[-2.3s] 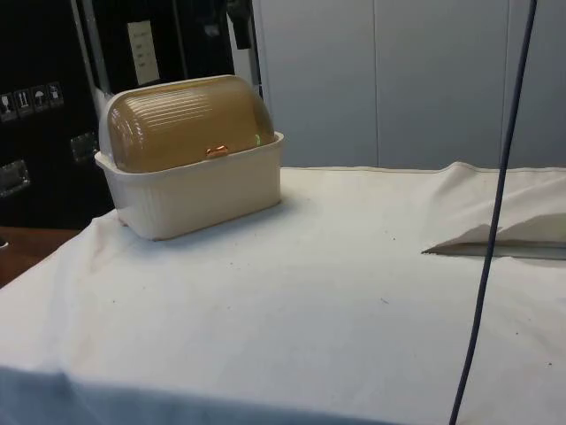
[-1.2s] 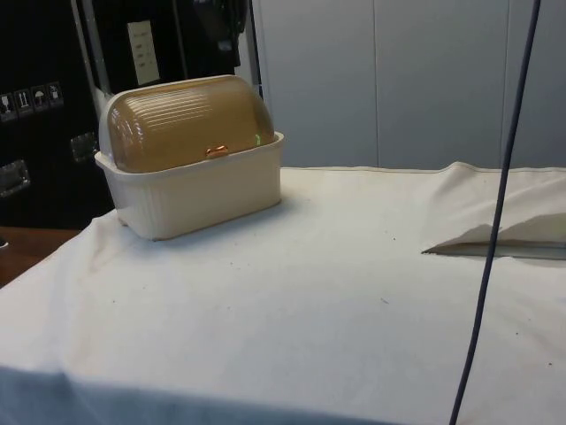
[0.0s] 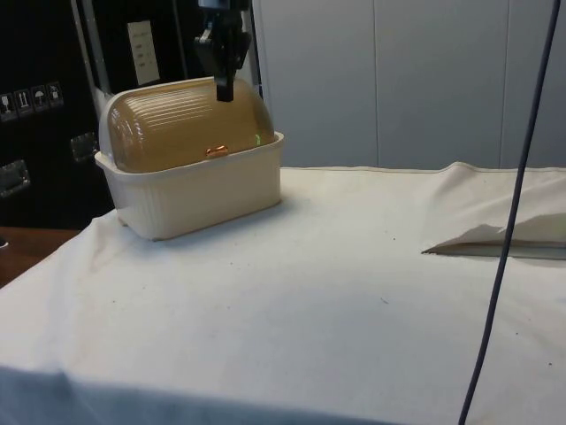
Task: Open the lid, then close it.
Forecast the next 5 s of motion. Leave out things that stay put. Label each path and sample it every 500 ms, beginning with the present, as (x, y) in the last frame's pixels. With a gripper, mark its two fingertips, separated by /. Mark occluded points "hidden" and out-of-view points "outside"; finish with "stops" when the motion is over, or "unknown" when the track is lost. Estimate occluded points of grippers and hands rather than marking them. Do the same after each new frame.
black robot gripper: (223, 100)/(228, 99) (222, 119)/(227, 118) (220, 134)/(225, 133) (218, 142)/(222, 141) (216, 150)/(221, 149) (219, 159)/(223, 158) (223, 164)/(228, 163) (227, 165)/(231, 165) (230, 167)/(235, 166) (228, 167)/(233, 166) (225, 165)/(229, 164)

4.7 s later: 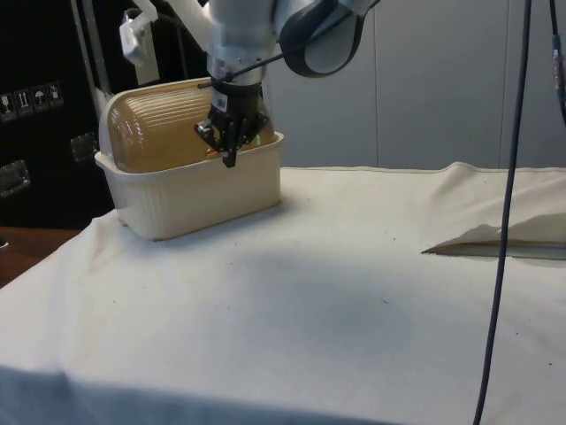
black robot gripper: (227, 166)/(232, 166) (223, 163)/(227, 163) (221, 165)/(226, 164) (220, 168)/(224, 167) (220, 169)/(224, 168) (221, 169)/(226, 168) (223, 163)/(227, 162) stops

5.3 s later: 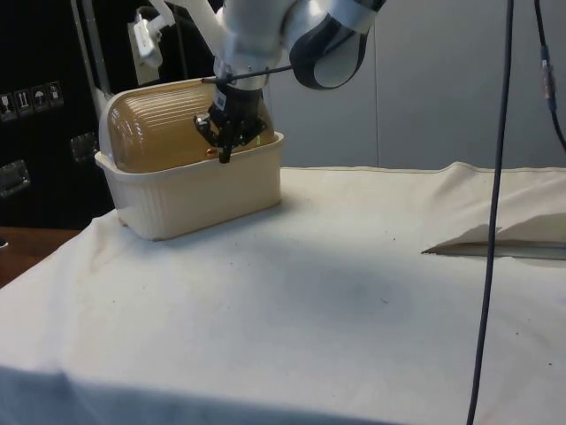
black robot gripper: (222, 162)/(226, 161) (222, 164)/(226, 163) (221, 161)/(225, 160) (222, 163)/(226, 162) (222, 165)/(226, 164) (220, 167)/(225, 166) (218, 166)/(223, 165) (217, 163)/(222, 162) (218, 160)/(223, 159) (218, 151)/(222, 151) (216, 141)/(221, 140)

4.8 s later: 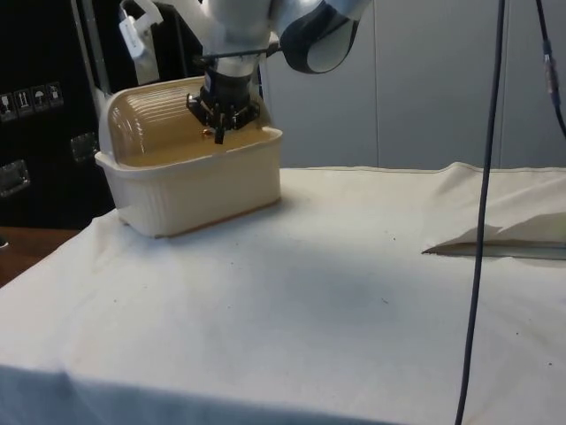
black robot gripper: (217, 143)/(221, 143) (216, 136)/(220, 135) (215, 129)/(219, 128) (211, 119)/(215, 118) (204, 110)/(208, 109) (196, 102)/(200, 101) (189, 94)/(193, 93) (184, 84)/(189, 83) (180, 65)/(184, 64) (174, 54)/(178, 54) (171, 56)/(176, 55)

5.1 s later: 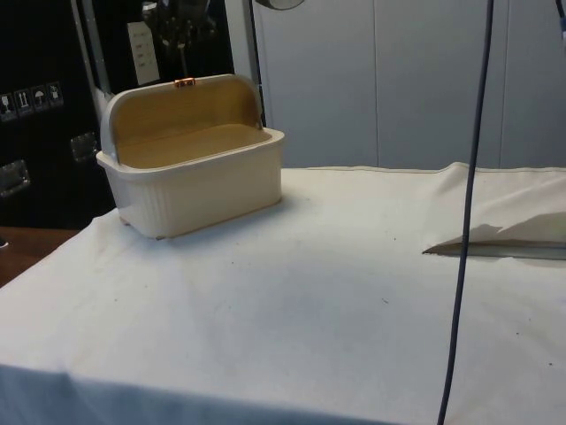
black robot gripper: (171, 57)/(175, 56) (172, 64)/(177, 63) (174, 70)/(179, 69) (180, 69)/(184, 68) (182, 67)/(186, 66) (183, 71)/(187, 70) (182, 77)/(187, 77) (182, 81)/(187, 80) (182, 84)/(187, 83) stops

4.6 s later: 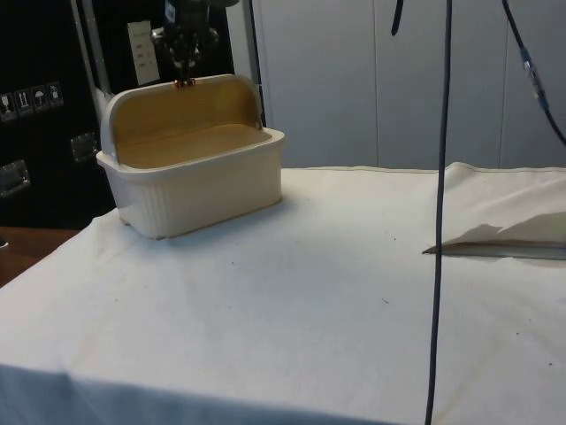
black robot gripper: (181, 86)/(186, 85) (180, 87)/(185, 86) (178, 88)/(183, 87) (177, 84)/(181, 83) (178, 72)/(183, 71) (181, 68)/(185, 67) (181, 80)/(186, 79) (181, 86)/(185, 85) (181, 92)/(186, 91) (184, 98)/(188, 97) (185, 104)/(189, 103)

